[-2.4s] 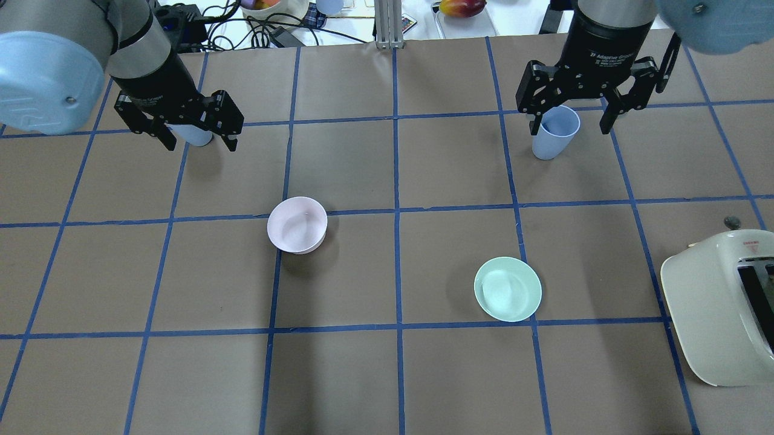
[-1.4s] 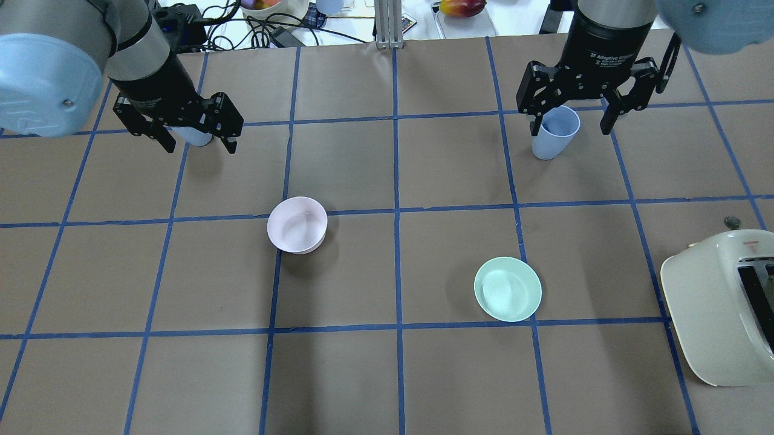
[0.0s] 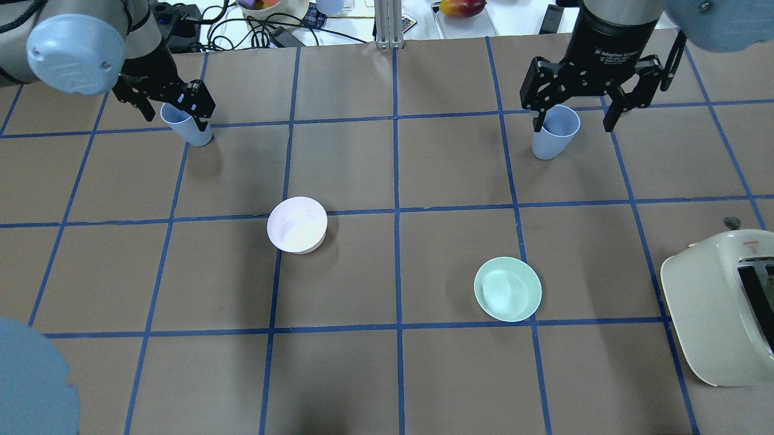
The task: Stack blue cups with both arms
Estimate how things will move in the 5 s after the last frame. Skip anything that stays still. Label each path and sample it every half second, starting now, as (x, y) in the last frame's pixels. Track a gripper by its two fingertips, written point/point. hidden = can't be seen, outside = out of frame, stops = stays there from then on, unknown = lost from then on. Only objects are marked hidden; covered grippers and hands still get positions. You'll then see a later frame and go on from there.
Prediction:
blue cup: (189, 124) (189, 124) (189, 124) (189, 124) (189, 122) (209, 116) (276, 110) (340, 105) (361, 109) (381, 113) (402, 117)
blue cup: (555, 132) (555, 132) (555, 132) (555, 132) (555, 132) (556, 132) (557, 134) (559, 135) (566, 131) (573, 126) (581, 122)
robot's left gripper: (155, 119)/(203, 128) (170, 109)/(212, 119) (172, 110)/(212, 121) (178, 115)/(215, 124) (193, 120)/(203, 123) (214, 109)/(216, 110) (279, 108)/(281, 108) (354, 94)/(356, 94) (394, 99)/(396, 99) (410, 107)/(412, 107) (398, 110)/(423, 106)
robot's right gripper: (538, 128)/(603, 129) (590, 110)/(654, 116) (605, 88)/(658, 90) (580, 106)/(626, 106) (565, 120)/(609, 118) (558, 135)/(598, 134) (564, 145)/(574, 145) (574, 138)/(576, 138) (591, 126)/(594, 126) stops

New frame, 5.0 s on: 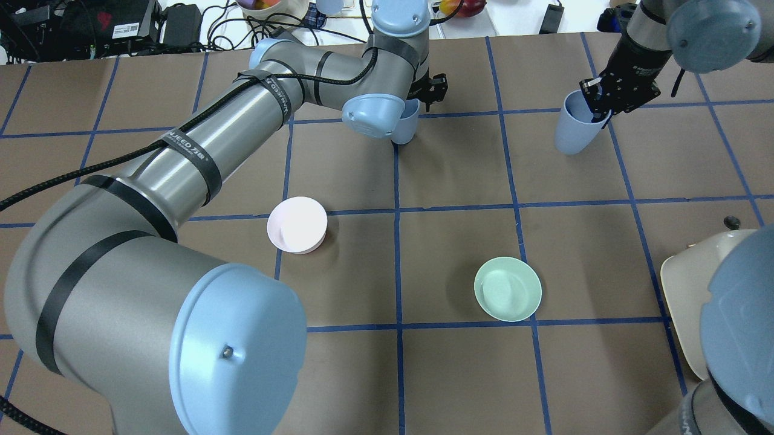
blue cup: (580, 122) (584, 94) (531, 72) (448, 79) (413, 71) (406, 77) (404, 83) (403, 89) (402, 95) stops
robot's left gripper: (399, 111)/(423, 106) (363, 84)/(409, 75) (264, 89)/(322, 85) (196, 157)/(256, 157) (194, 153)/(251, 152) (189, 146)/(249, 143) (195, 138)/(256, 132) (194, 146)/(255, 142) (187, 162)/(249, 158) stops
robot's right gripper: (596, 125)/(598, 125) (601, 99)/(604, 100) (548, 78)/(551, 78) (469, 87)/(471, 87) (432, 75)/(434, 75) (426, 83)/(428, 84) (421, 90)/(424, 91) (421, 92)/(423, 92) (414, 87)/(429, 90) (412, 74)/(451, 81) (503, 53)/(555, 60)

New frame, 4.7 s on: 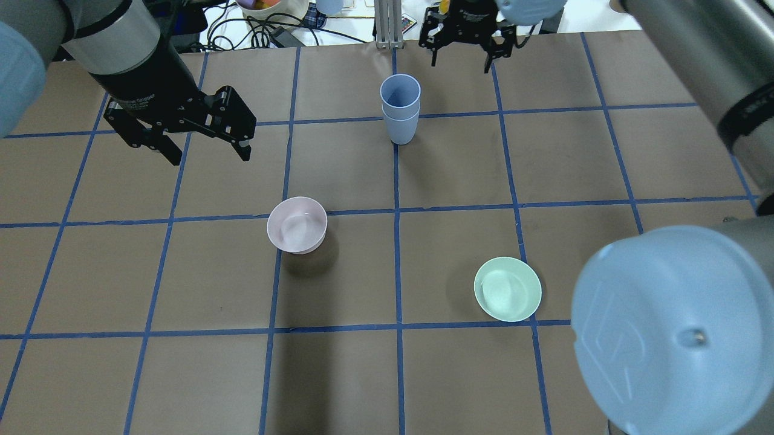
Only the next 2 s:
robot's right gripper: (438, 63)/(486, 70) (535, 64)/(590, 71) (557, 103)/(616, 110) (563, 112)/(627, 118) (552, 121)/(616, 125)

